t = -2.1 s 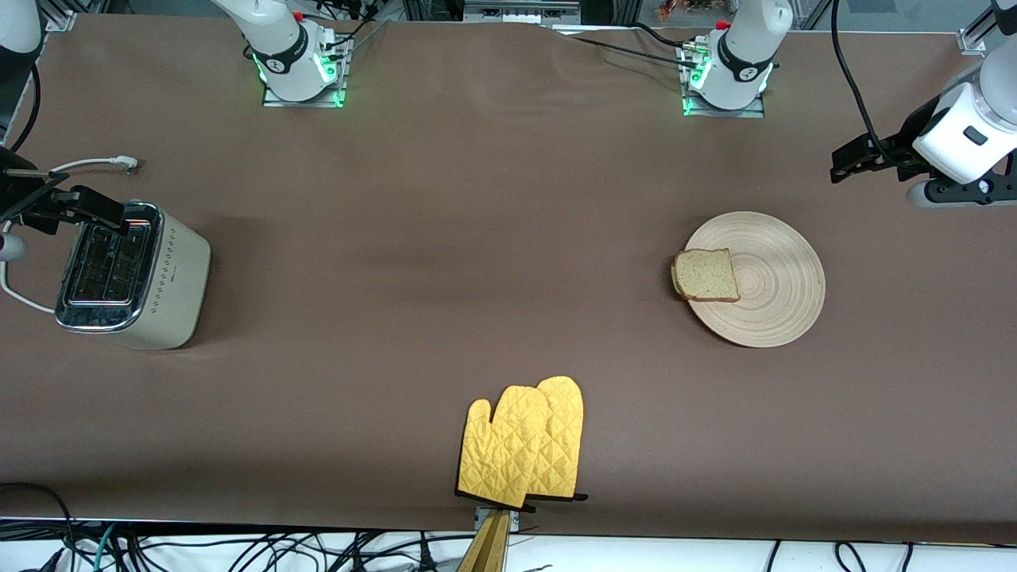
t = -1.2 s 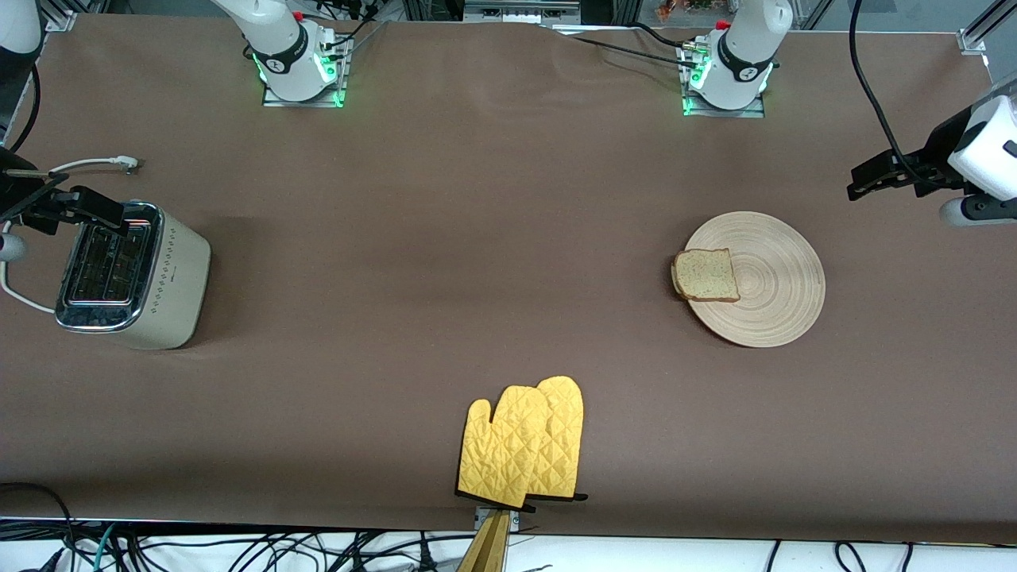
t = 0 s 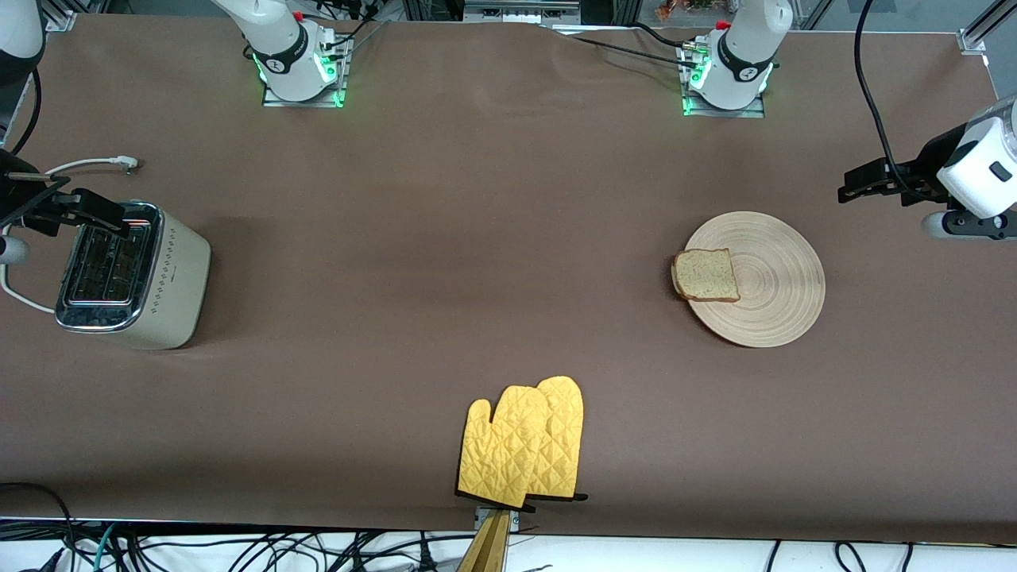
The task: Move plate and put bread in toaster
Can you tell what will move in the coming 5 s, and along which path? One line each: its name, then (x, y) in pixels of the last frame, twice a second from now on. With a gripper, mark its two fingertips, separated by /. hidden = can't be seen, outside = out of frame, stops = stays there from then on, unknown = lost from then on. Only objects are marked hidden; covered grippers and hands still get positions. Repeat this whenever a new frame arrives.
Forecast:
robot's left gripper: (842, 196)/(900, 198) (842, 197)/(899, 199) (844, 198)/(902, 200) (847, 200)/(903, 201) (848, 202)/(904, 203) (869, 206)/(918, 212) (879, 220)/(920, 233) (866, 243)/(894, 264) (839, 257)/(856, 280) (830, 262)/(844, 283) (807, 262)/(816, 275)

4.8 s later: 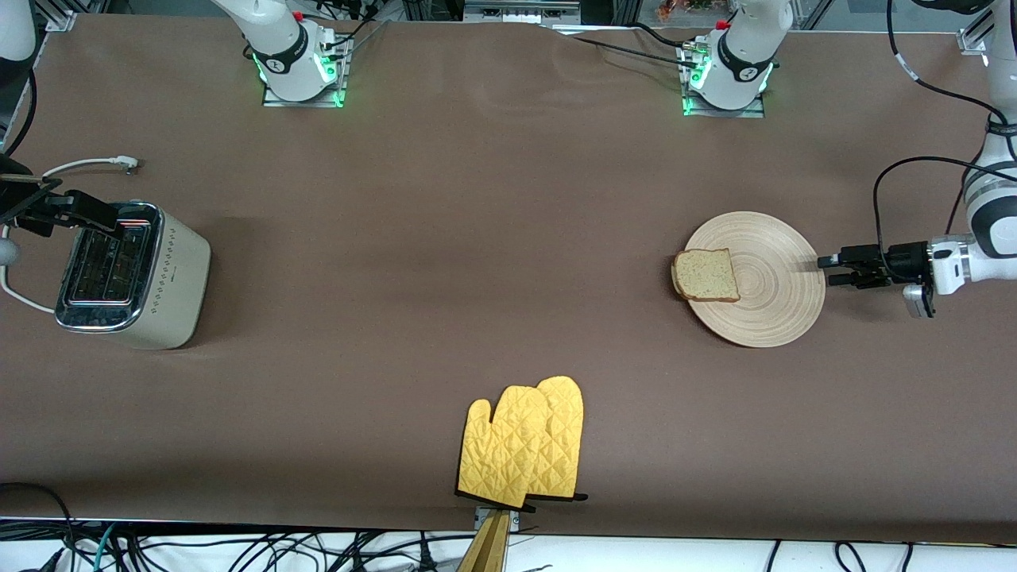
round wooden plate: (753, 278) (753, 278) (745, 277) (729, 278) (701, 285) (655, 292) (567, 301) (488, 300) (457, 295) stops
slice of bread: (705, 275) (705, 274) (694, 269) (677, 269) (649, 275) (603, 281) (514, 291) (436, 293) (406, 291) stops
robot's left gripper: (818, 264)/(829, 280) (802, 262)/(809, 272) (795, 263)/(796, 264) (788, 264)/(789, 265) (757, 274)/(757, 276) (721, 279)/(721, 280) (637, 284)/(638, 285) (540, 282)/(541, 282) (511, 276)/(513, 277) stops
robot's right gripper: (53, 231)/(118, 233) (54, 231)/(118, 234) (53, 231)/(117, 234) (53, 231)/(117, 234) (53, 231)/(117, 234) (53, 231)/(117, 234) (51, 231)/(115, 234) (50, 231)/(115, 234) (50, 231)/(114, 234) (51, 231)/(115, 234) (74, 237)/(137, 238)

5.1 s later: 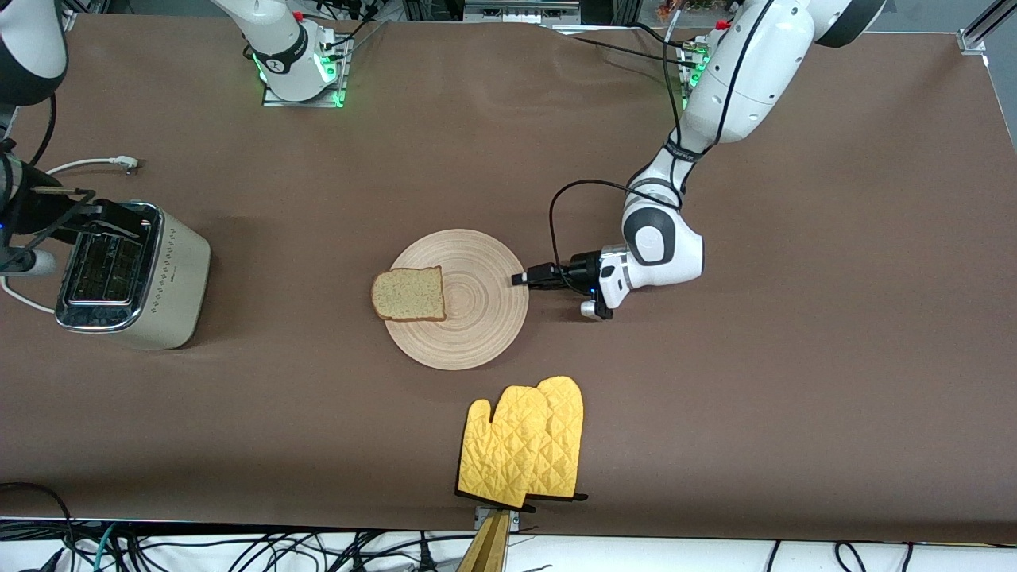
slice of bread: (408, 294) (408, 294) (408, 294) (408, 294) (408, 294) (408, 294) (408, 294) (410, 295) (383, 295) (315, 293) (213, 280)
robot's left gripper: (513, 282)/(522, 285) (594, 307)/(608, 314) (704, 295)/(729, 306) (762, 240)/(811, 246) (783, 227)/(843, 224) (836, 226)/(896, 216) (851, 224)/(912, 213) (890, 228)/(951, 212) stops
robot's right gripper: (80, 238)/(143, 238) (150, 257)/(206, 253) (229, 287)/(272, 285) (297, 301)/(334, 300) (331, 298)/(367, 296) (348, 297)/(383, 294) (366, 296)/(390, 293) (379, 295)/(383, 294) (383, 298)/(386, 297) (318, 299)/(321, 299) (177, 271)/(180, 271)

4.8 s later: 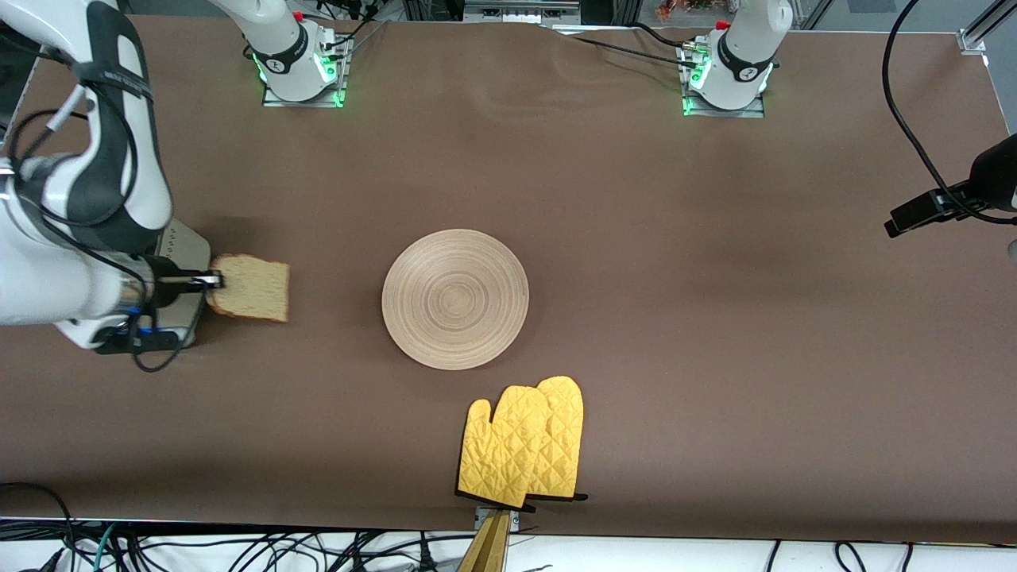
slice of bread: (249, 288) (134, 263) (82, 251) (83, 258) (92, 264) (102, 267) (112, 269) (117, 269) stops
robot's right gripper: (218, 282)/(222, 282) (86, 253)/(90, 253) (36, 239)/(41, 239) (41, 249)/(45, 249) (51, 258)/(55, 258) (70, 264)/(74, 264) (103, 273)/(107, 273) (108, 274)/(111, 275) (106, 267)/(110, 268) (103, 260)/(107, 260) (94, 258)/(119, 262)

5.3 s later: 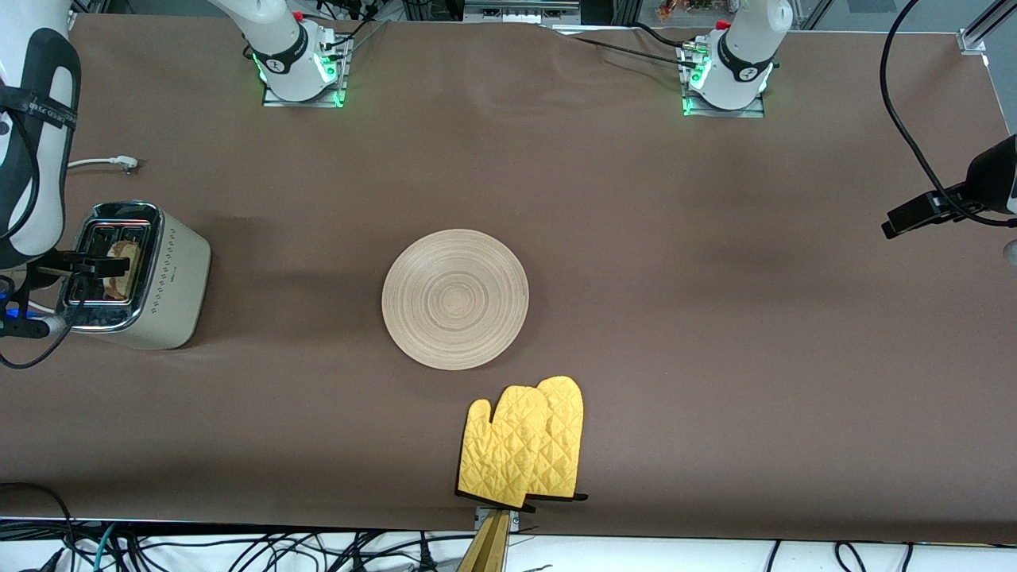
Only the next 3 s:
robot's right gripper: (79, 257)/(127, 263) (72, 258)/(126, 263) (66, 243)/(120, 242) (114, 245)/(171, 233) (70, 229)/(134, 221) (44, 196)/(111, 193) unknown

